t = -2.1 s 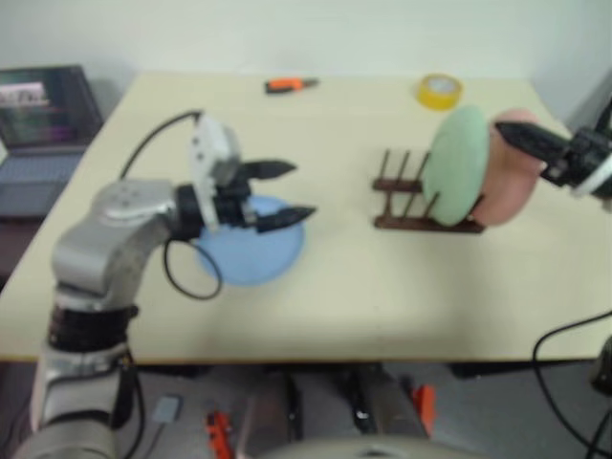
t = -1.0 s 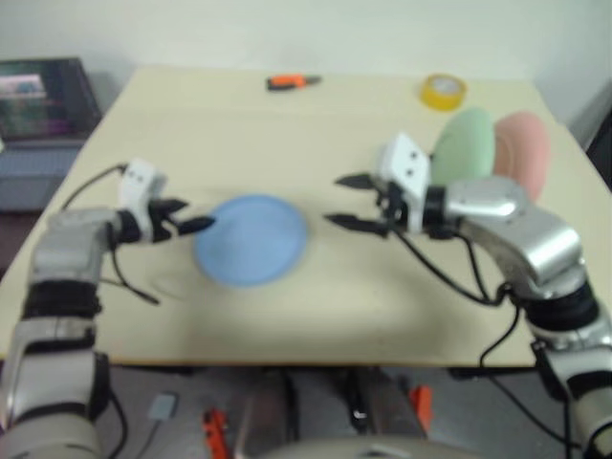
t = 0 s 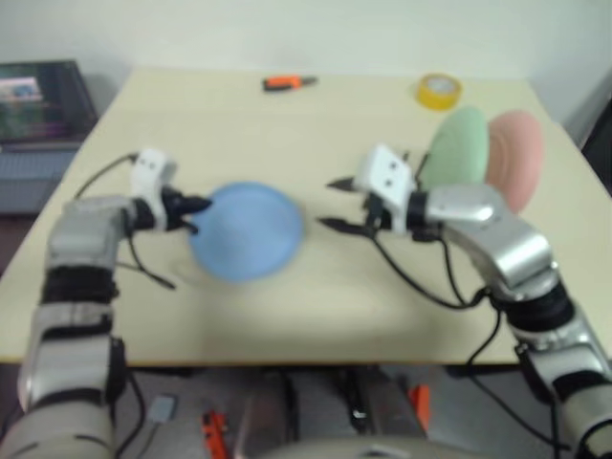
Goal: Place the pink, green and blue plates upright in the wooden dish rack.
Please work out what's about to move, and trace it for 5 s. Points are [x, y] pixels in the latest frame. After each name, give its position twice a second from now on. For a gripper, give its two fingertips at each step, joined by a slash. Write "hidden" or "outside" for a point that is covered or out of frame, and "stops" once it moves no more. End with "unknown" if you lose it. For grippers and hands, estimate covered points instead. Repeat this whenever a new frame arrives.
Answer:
blue plate: [246, 230] [261, 192] [275, 154] [280, 147] [276, 148] [281, 155] [301, 125] [349, 54] [377, 84] [395, 105] [395, 112]
left gripper: [209, 206]/[213, 202] [220, 165]/[224, 161] [231, 125]/[235, 121] [235, 117]/[239, 113] [232, 122]/[236, 118] [202, 105]/[236, 116] [142, 71]/[186, 108] [208, 138]/[239, 186] [225, 142]/[253, 189] [229, 147]/[256, 192] [231, 151]/[258, 195]
right gripper: [325, 186]/[315, 219] [299, 183]/[289, 218] [272, 181]/[263, 216] [272, 183]/[266, 207] [278, 183]/[275, 192] [282, 180]/[280, 186] [298, 141]/[296, 145] [342, 52]/[338, 50] [370, 82]/[366, 80] [389, 99]/[385, 98] [390, 104]/[386, 102]

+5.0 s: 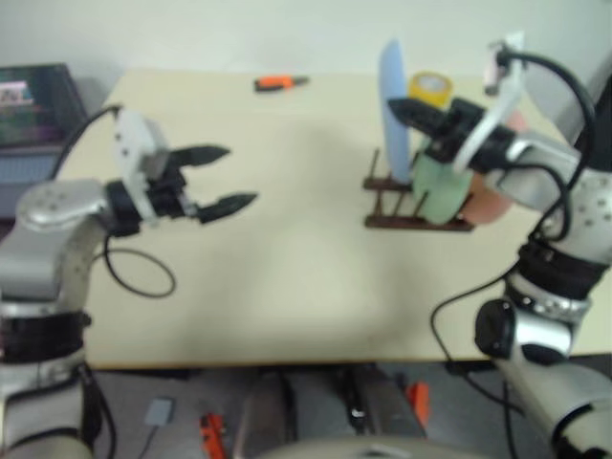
blue plate: [395, 112] [392, 127] [396, 136] [398, 160] [400, 163] [405, 163] [395, 161] [395, 161] [397, 161] [397, 161] [403, 163]
pink plate: [496, 165] [496, 165] [496, 165] [497, 166] [505, 168] [523, 171] [508, 173] [508, 173] [503, 164] [494, 164] [499, 166]
left gripper: [231, 151]/[258, 195] [231, 151]/[258, 195] [230, 152]/[257, 196] [231, 152]/[257, 197] [226, 156]/[253, 199] [209, 165]/[238, 208] [207, 171]/[235, 212] [213, 169]/[242, 211] [221, 168]/[249, 209] stops
right gripper: [390, 104]/[386, 102] [391, 115]/[387, 113] [398, 121]/[394, 120] [404, 125]/[393, 118] [447, 137]/[434, 139] [543, 167]/[526, 191] [578, 180]/[585, 187] [567, 184]/[546, 204] [549, 142]/[522, 167] [530, 140]/[510, 167] [595, 182]/[573, 188]

